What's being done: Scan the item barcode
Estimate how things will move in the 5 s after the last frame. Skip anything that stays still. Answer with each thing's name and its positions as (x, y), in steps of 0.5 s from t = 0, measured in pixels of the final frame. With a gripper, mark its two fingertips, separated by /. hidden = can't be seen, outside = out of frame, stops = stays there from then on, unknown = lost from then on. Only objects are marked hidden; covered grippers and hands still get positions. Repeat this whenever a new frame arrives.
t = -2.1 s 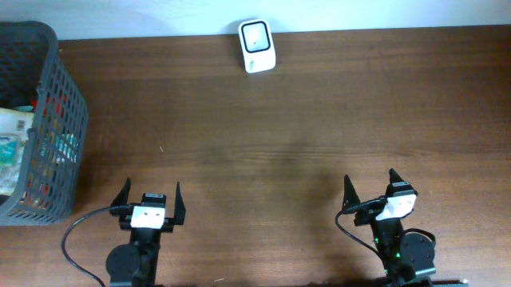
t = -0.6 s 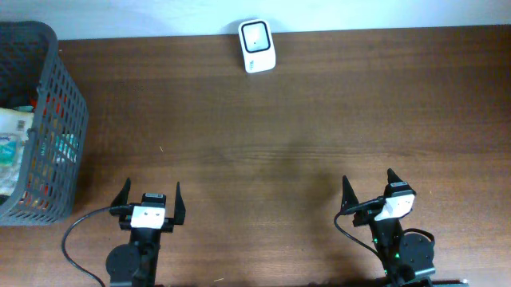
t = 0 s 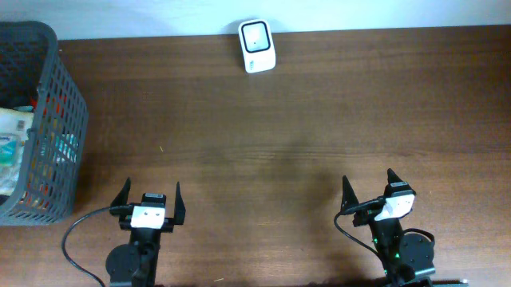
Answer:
small teal tissue pack: (7, 151) (7, 151) (7, 151) (7, 151) (7, 151) (13, 143) (140, 117) (234, 153) (249, 154) (271, 154) (274, 154)
left gripper: (129, 178)/(178, 182) (119, 152)/(173, 157) outside outside (8, 134)/(6, 167) (13, 131)/(12, 155) (138, 104)/(139, 125) (237, 142)/(232, 158) (225, 112)/(221, 134) (187, 47)/(185, 81) (63, 66)/(66, 100)

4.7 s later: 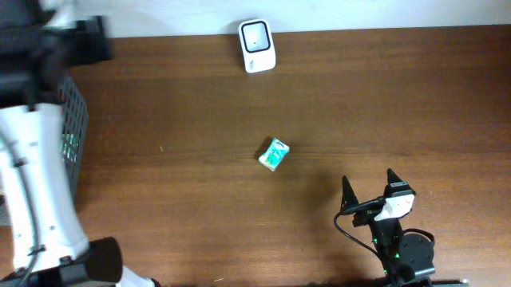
white and blue bag: hidden (10, 151) (10, 151) (66, 112) (169, 147) (203, 163) stops
flat mint green pouch: hidden (16, 120) (16, 120) hidden (16, 120) (16, 120) (16, 120) (19, 117) (22, 113) (26, 109) (26, 109)
left gripper: (104, 20)/(109, 57) (43, 89)/(44, 122) (21, 120)/(21, 140) (84, 101)/(84, 120) (192, 124)/(188, 136) (224, 88)/(220, 114) outside outside outside outside outside

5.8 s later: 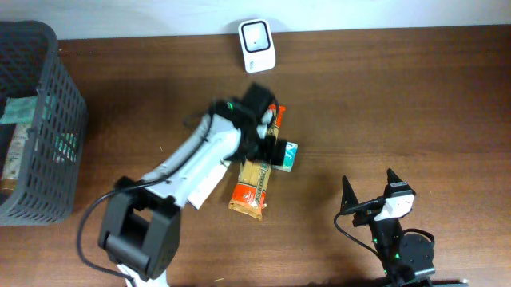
white tube with gold cap: (16, 156) (16, 156) (16, 156) (31, 156) (108, 155) (185, 154) (231, 154) stops
small teal tissue pack: (65, 147) (65, 147) (65, 147) (65, 147) (65, 147) (65, 147) (65, 147) (65, 147) (65, 147) (42, 76) (188, 122)
left gripper: (275, 149)/(248, 147) (185, 143)/(161, 142) (95, 137)/(74, 138) (35, 126)/(18, 131) (98, 98)/(87, 114) (160, 71)/(155, 98) (149, 71)/(145, 103) (27, 112)/(20, 142) (50, 136)/(46, 159) (34, 68)/(34, 89) (188, 107)/(178, 121)

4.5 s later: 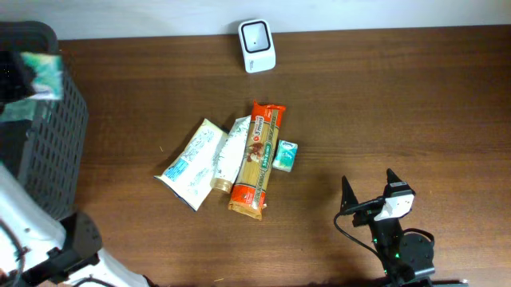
small teal tissue pack: (42, 76) (188, 122) (210, 149) stops
flat mint green pouch: (27, 108) (27, 108) (27, 108) (27, 108) (27, 108) (27, 108) (27, 108) (27, 108) hidden hidden (199, 143)
left gripper: (34, 68)/(34, 89) (188, 107)/(178, 121) (145, 82)/(142, 100) (42, 4)/(53, 38) outside (25, 92)/(20, 118) (22, 94)/(17, 118) (16, 94)/(11, 114) (18, 100)/(14, 108) outside (189, 137)/(187, 153)

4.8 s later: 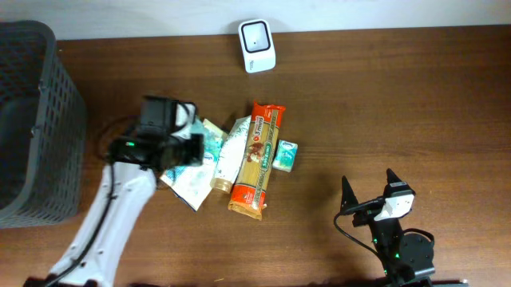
small teal tissue pack: (285, 155) (285, 155) (285, 155) (285, 155) (285, 155) (284, 155) (296, 130) (272, 144) (273, 153) (256, 53) hidden
flat mint green pouch: (194, 141) (207, 147) (220, 152) (230, 157) stops
left gripper: (196, 142)/(194, 155) (178, 131)/(175, 151) (159, 120)/(157, 148) (145, 111)/(142, 145) stops
right gripper: (344, 175)/(389, 168) (343, 178)/(388, 168) (341, 181)/(387, 168) (331, 173)/(375, 159) (295, 164)/(304, 143) (284, 165)/(290, 143) (297, 142)/(298, 133) (275, 155)/(276, 149) (275, 163)/(277, 156) (254, 59)/(261, 47) (265, 51)/(276, 46)

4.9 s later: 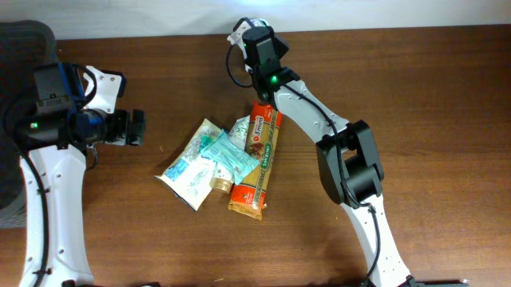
white tube with gold cap: (231, 154) (231, 154) (231, 154) (231, 154) (231, 154) (227, 156) (222, 159) (219, 159) (221, 161) stops
flat mint green pouch: (230, 157) (230, 157) (230, 157) (230, 157) (230, 157) (229, 164) (229, 173) (228, 175) (255, 158) (277, 150) (295, 146)
right gripper: (252, 41)/(263, 37) (317, 91)/(325, 82) (381, 141)/(386, 127) (301, 147)/(307, 130) (237, 154)/(242, 138) (231, 156)/(239, 149) (227, 155)/(241, 158) (232, 165)/(241, 164) (263, 151)/(269, 149) (281, 143)/(287, 140) (300, 142)/(303, 135)

